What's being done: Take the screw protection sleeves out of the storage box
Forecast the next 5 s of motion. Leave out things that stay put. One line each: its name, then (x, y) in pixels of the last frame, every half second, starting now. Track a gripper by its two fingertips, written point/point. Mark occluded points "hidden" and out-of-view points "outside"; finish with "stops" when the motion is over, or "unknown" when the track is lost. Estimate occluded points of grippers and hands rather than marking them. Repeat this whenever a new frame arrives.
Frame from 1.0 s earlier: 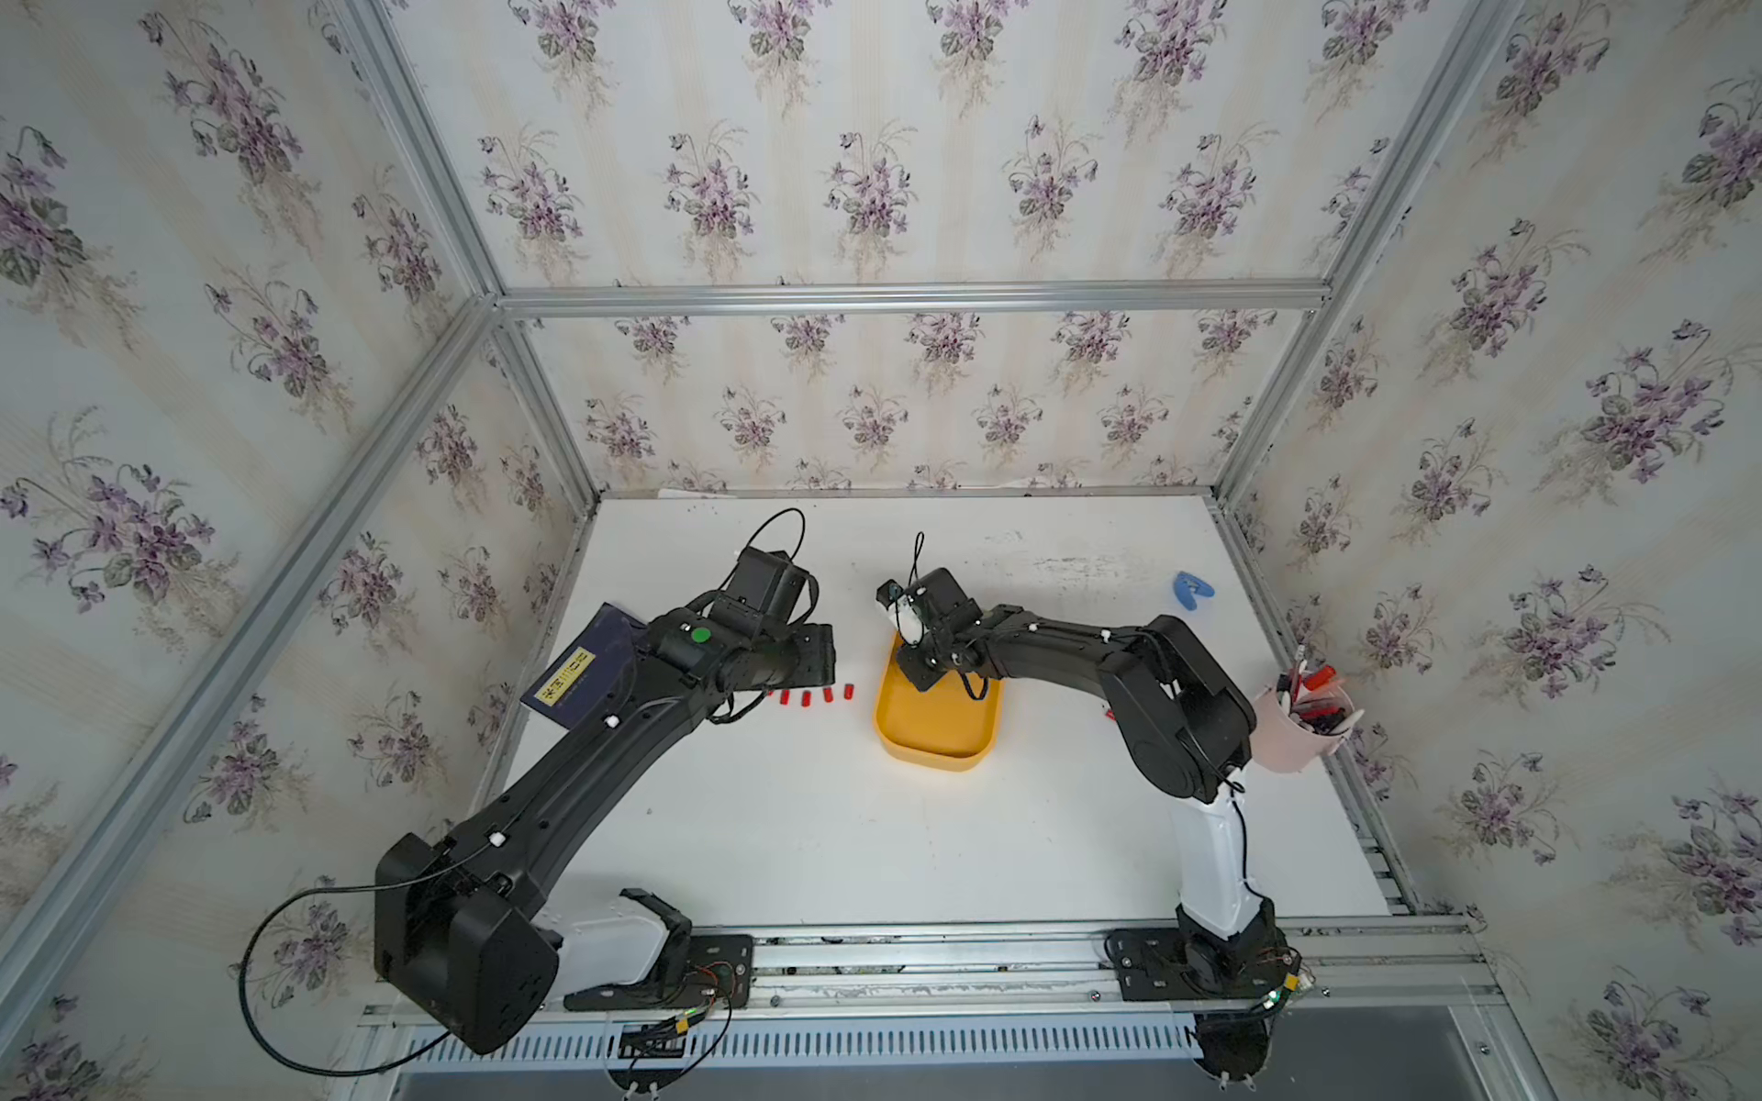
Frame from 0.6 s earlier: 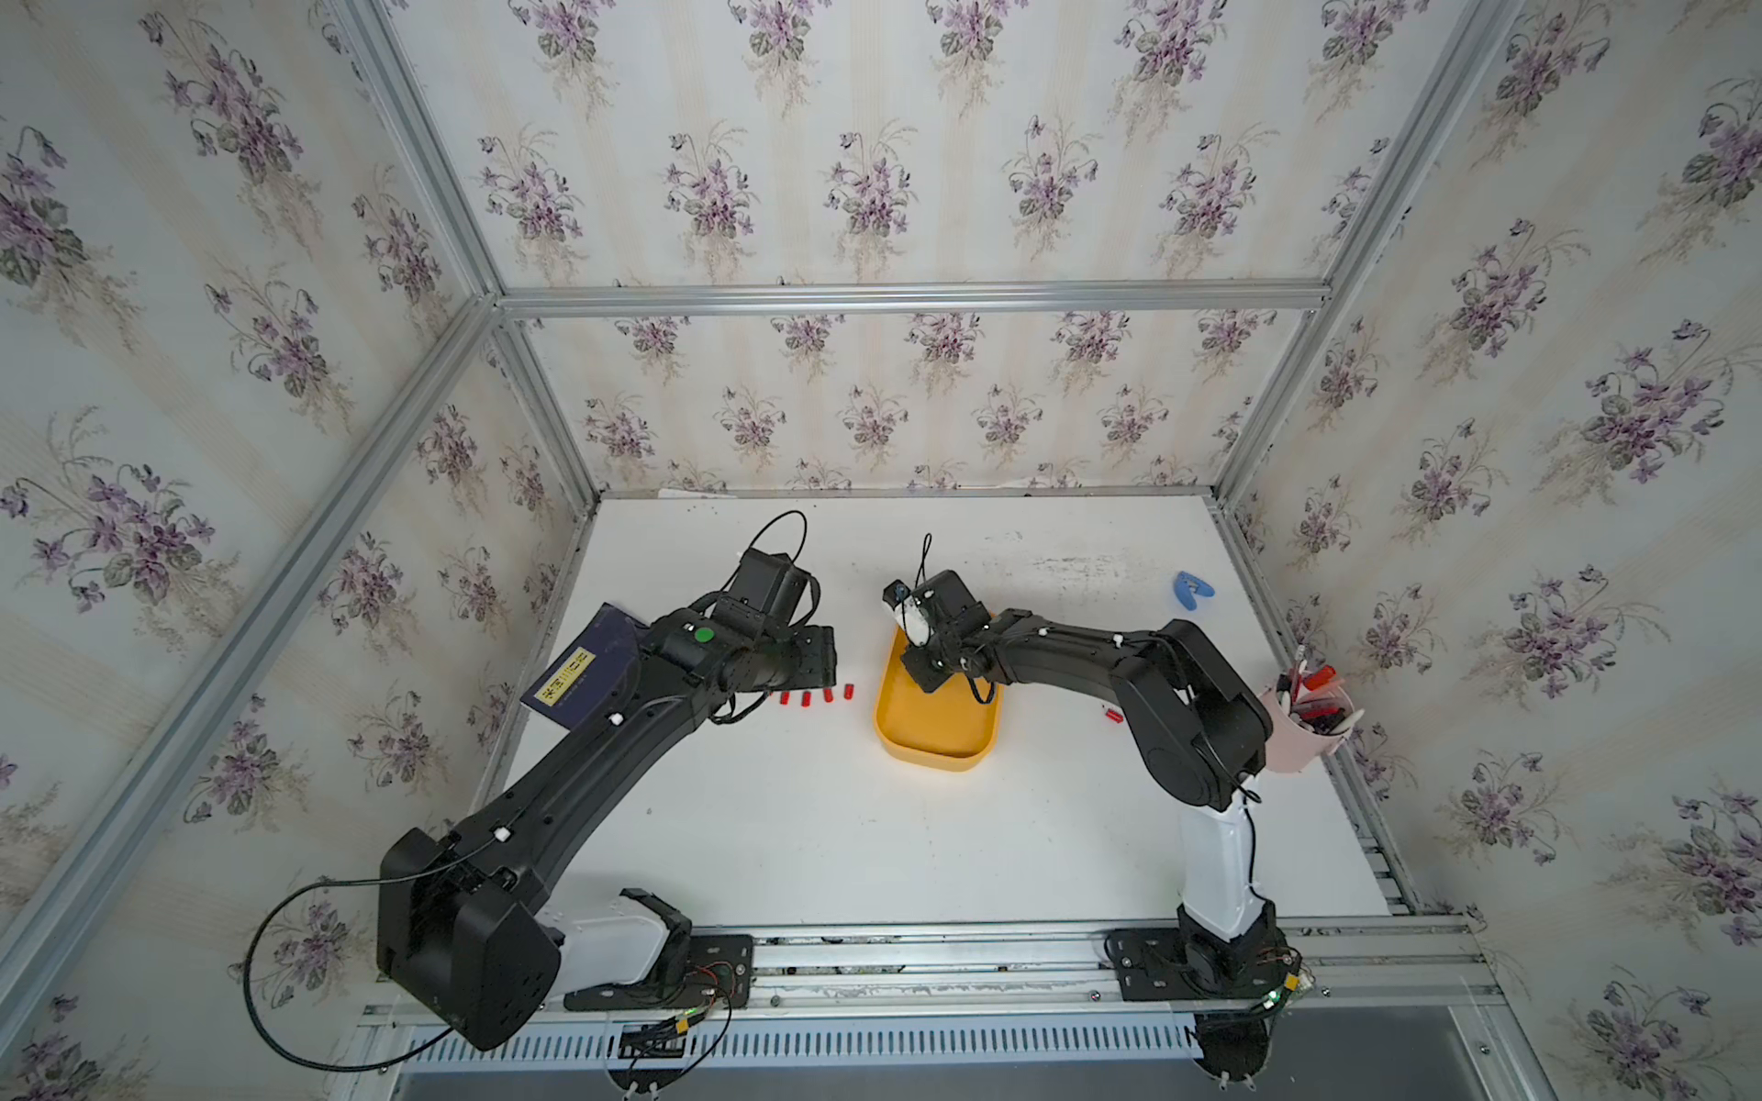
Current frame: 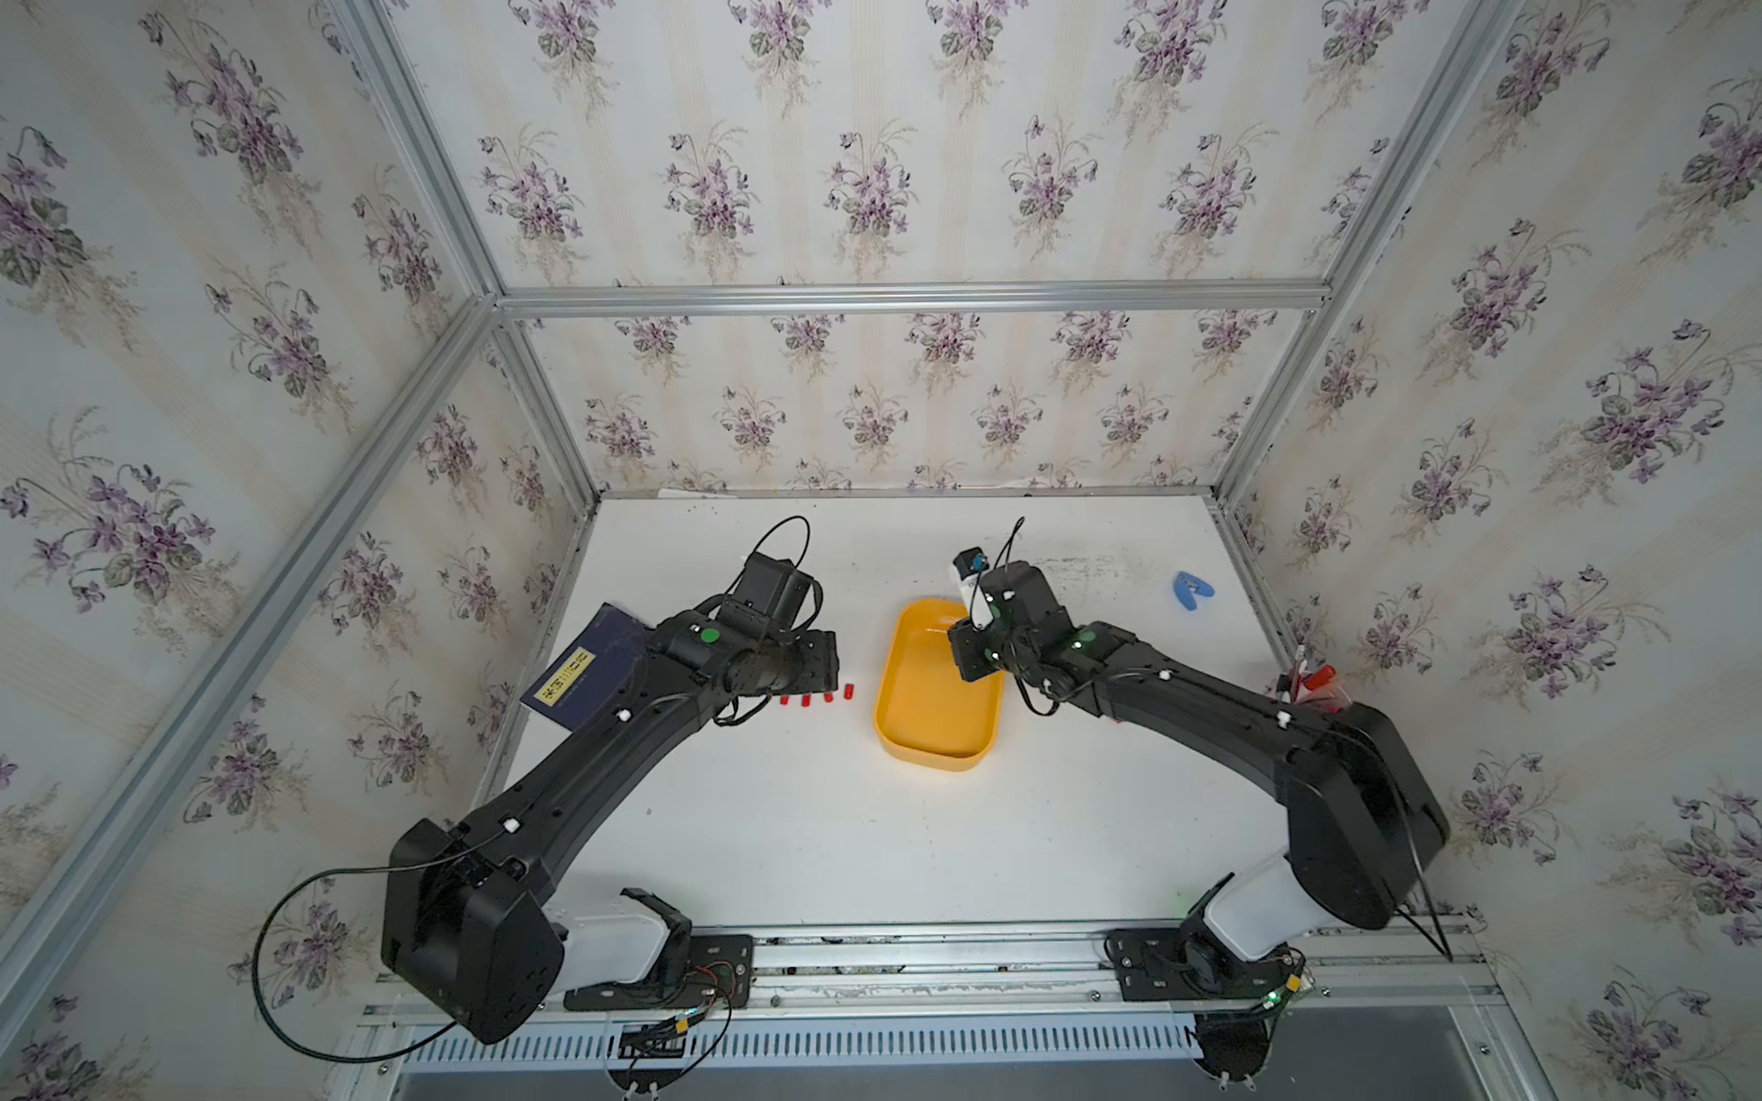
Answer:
robot's right gripper: (951, 634)/(960, 631) (1060, 663)/(1072, 663) (1062, 659)/(1073, 659) (1054, 660)/(1065, 660) (1053, 658)/(1068, 658) (1074, 661)/(1095, 662) (1096, 687)/(1120, 693) (1113, 726)/(1140, 734) (1107, 715)/(1133, 722) stops

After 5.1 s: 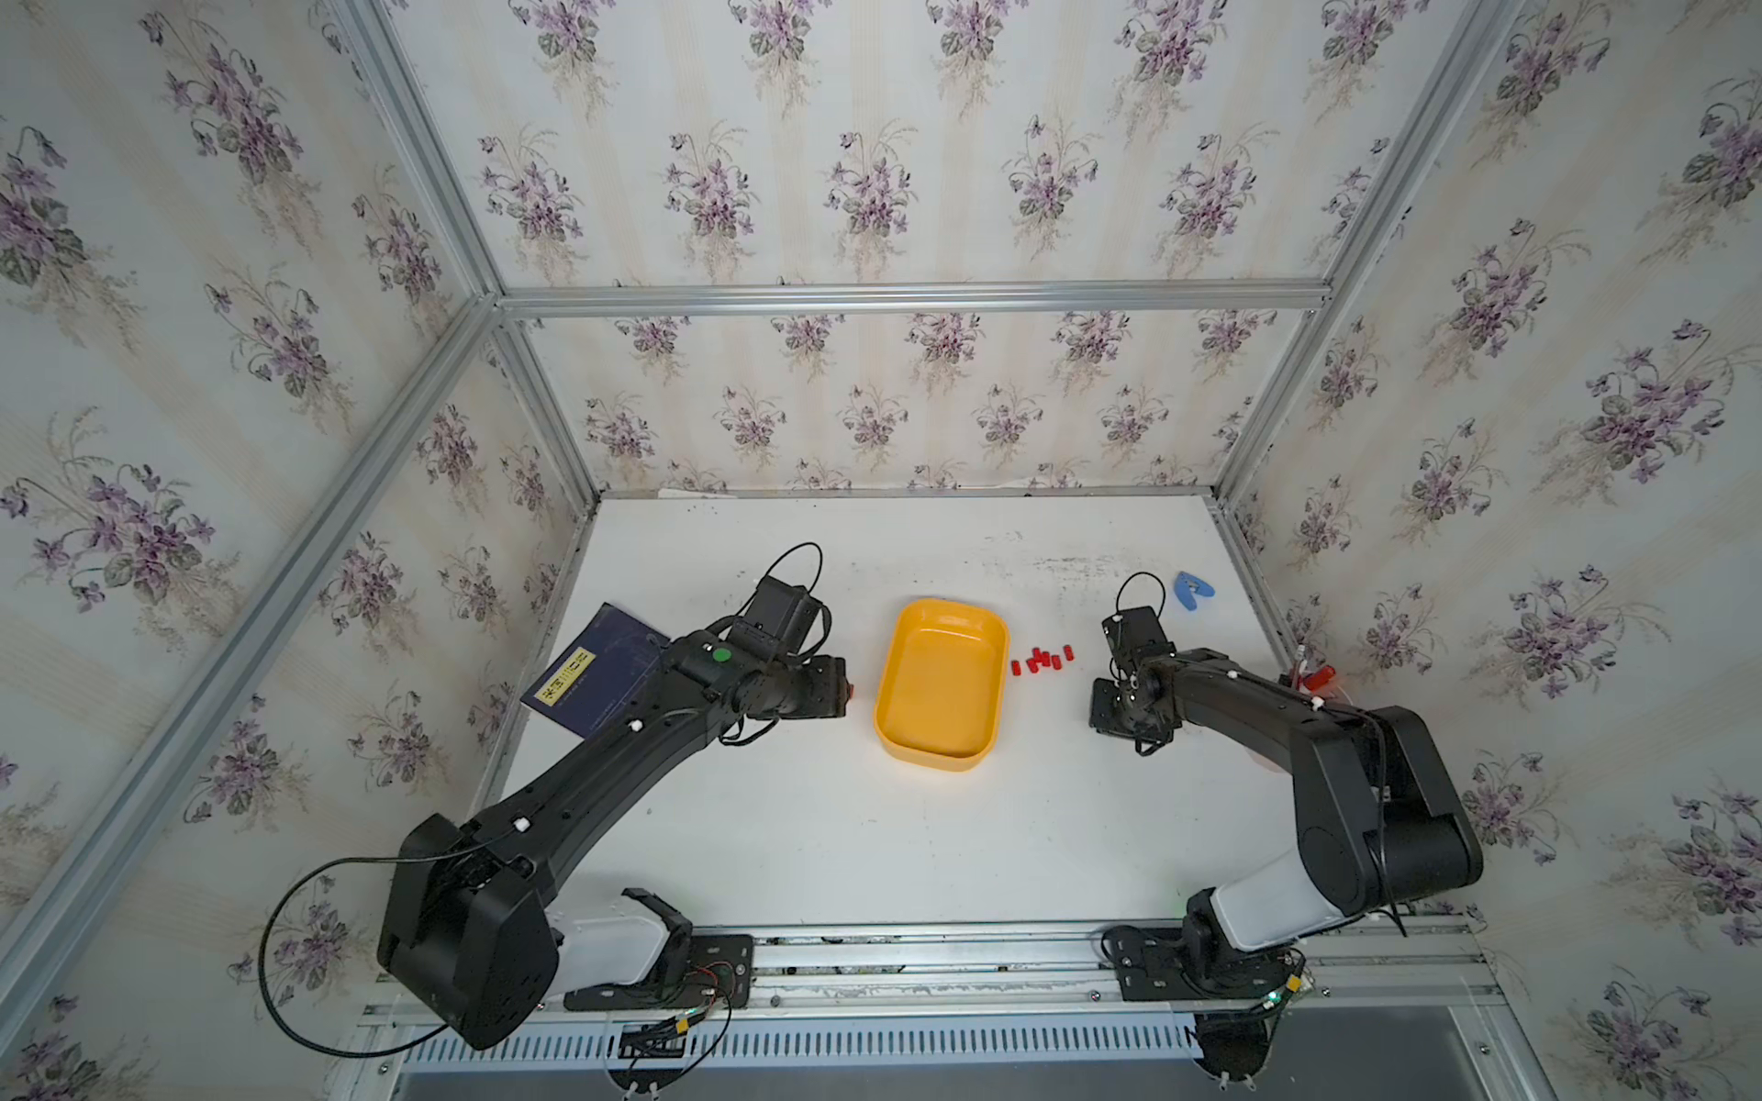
robot's left gripper: (801, 696)/(848, 693) (801, 698)/(848, 696) (801, 699)/(848, 696) (801, 699)/(848, 697) (802, 693)/(849, 690) (801, 691)/(848, 689) (790, 649)/(842, 647) (624, 599)/(705, 583) (610, 671)/(680, 652) (659, 646)/(726, 644) (656, 642)/(723, 639)
robot's right gripper: (1105, 721)/(1125, 726) (1100, 717)/(1117, 721) (1103, 715)/(1111, 716) (1100, 690)/(1108, 691) (1084, 656)/(1091, 656) (1078, 658)/(1090, 658) (1088, 614)/(1112, 616) (1128, 609)/(1181, 616) (1139, 626)/(1213, 641) (1129, 640)/(1200, 651) (1138, 623)/(1207, 637)

